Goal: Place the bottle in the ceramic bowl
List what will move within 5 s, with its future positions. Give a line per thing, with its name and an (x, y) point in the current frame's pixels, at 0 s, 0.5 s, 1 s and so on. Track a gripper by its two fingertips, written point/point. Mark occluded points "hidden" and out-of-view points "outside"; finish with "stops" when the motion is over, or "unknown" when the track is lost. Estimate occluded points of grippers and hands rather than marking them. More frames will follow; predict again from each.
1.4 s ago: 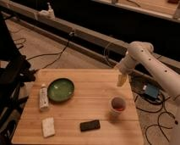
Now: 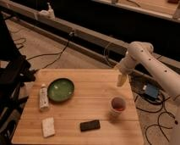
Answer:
robot's right gripper: (118, 86)/(115, 71) (118, 86)/(115, 71) (119, 87)/(115, 71) (107, 87)/(98, 72) (82, 94)/(68, 80) (77, 99)/(60, 86) (73, 103)/(56, 92) (62, 98)/(45, 89) (49, 98)/(30, 90) (49, 98)/(30, 91) (47, 103)/(28, 96)

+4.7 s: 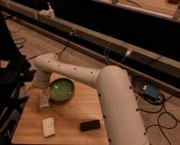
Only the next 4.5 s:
white plastic bottle: (44, 98) (44, 98) (44, 98) (43, 97) (39, 94) (38, 91) (46, 85) (53, 88) (58, 91) (59, 91)
robot's right gripper: (48, 100)/(29, 93) (47, 105)/(28, 98) (50, 109)/(33, 101) (48, 107)/(38, 103) (40, 101)/(38, 101) (35, 95)/(34, 95) (44, 90)/(42, 90) (57, 96)/(48, 90) (64, 100)/(49, 89) (68, 101)/(54, 88)

